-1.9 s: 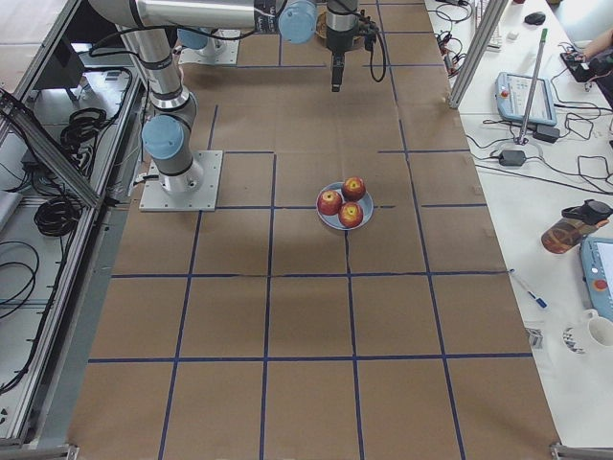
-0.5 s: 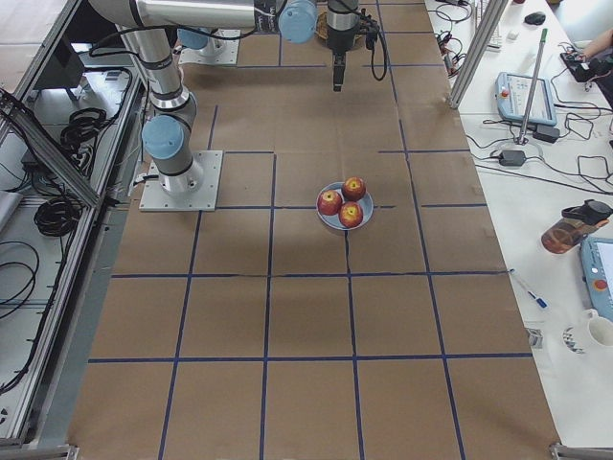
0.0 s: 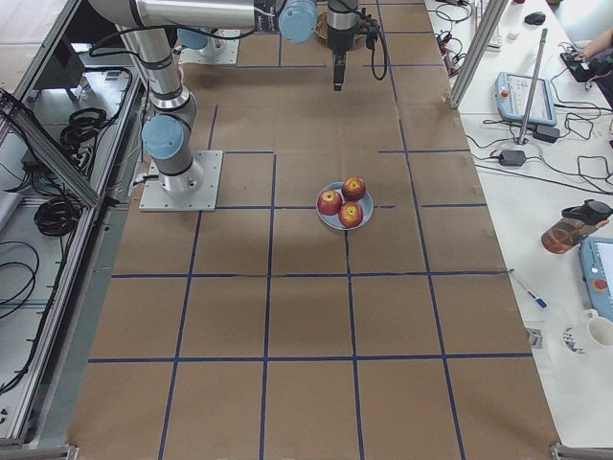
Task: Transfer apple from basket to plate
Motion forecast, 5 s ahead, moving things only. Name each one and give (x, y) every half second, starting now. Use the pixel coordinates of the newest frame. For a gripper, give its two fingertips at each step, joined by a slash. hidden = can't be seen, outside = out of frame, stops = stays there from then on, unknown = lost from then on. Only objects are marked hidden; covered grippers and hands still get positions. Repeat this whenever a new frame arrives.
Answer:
robot's left gripper: outside outside outside outside outside outside outside (353, 4)/(347, 14) (353, 17)/(346, 26) (348, 26)/(341, 35) (349, 29)/(343, 38)

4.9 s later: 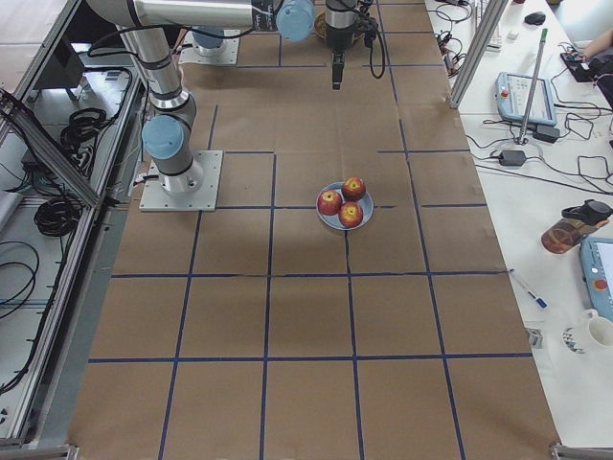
red-yellow apple: hidden hidden hidden hidden (346, 72) (343, 89) (340, 97) stops
robot's left gripper: (349, 29)/(343, 38) (347, 32)/(343, 39) (351, 25)/(348, 32) (353, 38)/(352, 45) (349, 71)/(349, 80) (346, 91)/(346, 99) (344, 94)/(344, 103) (343, 96)/(343, 104) (342, 97)/(342, 105) (344, 93)/(343, 106) (351, 69)/(350, 83)

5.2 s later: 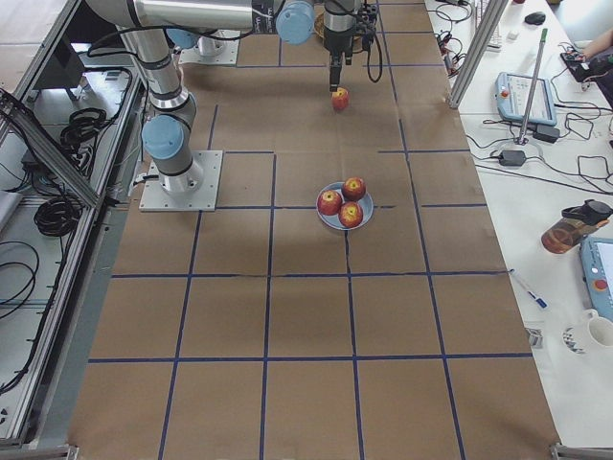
red-yellow apple: (339, 99) (339, 99) (339, 99) (339, 99) (339, 99) (341, 98) (346, 98) (352, 97) (354, 109) (350, 146) (346, 182)
robot's left gripper: (350, 53)/(349, 66) (334, 1)/(332, 13) outside outside outside outside stops
robot's right gripper: (335, 71)/(334, 91) (338, 68)/(336, 87) (340, 61)/(338, 78) (341, 75)/(340, 91) (341, 90)/(340, 106) (342, 98)/(341, 112) (343, 99)/(343, 109) (350, 91)/(350, 101) (358, 110)/(360, 121) (354, 157)/(359, 169) (343, 185)/(348, 198)

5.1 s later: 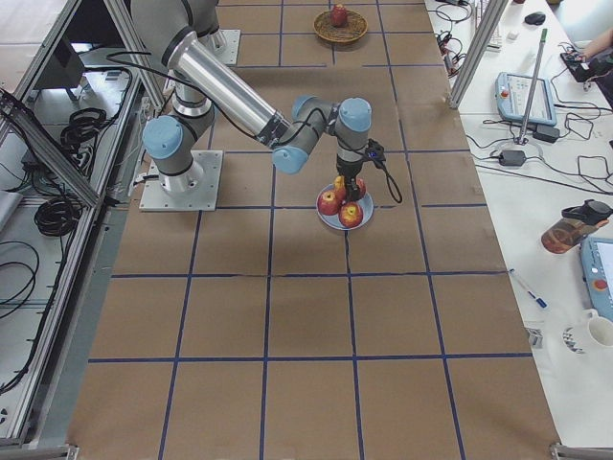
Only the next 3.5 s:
robot's right gripper: (343, 187)/(348, 200) (347, 190)/(352, 202) (346, 185)/(353, 204) (355, 172)/(364, 193) (355, 131)/(362, 153) (336, 90)/(338, 111) (327, 76)/(327, 96) (323, 74)/(323, 93)

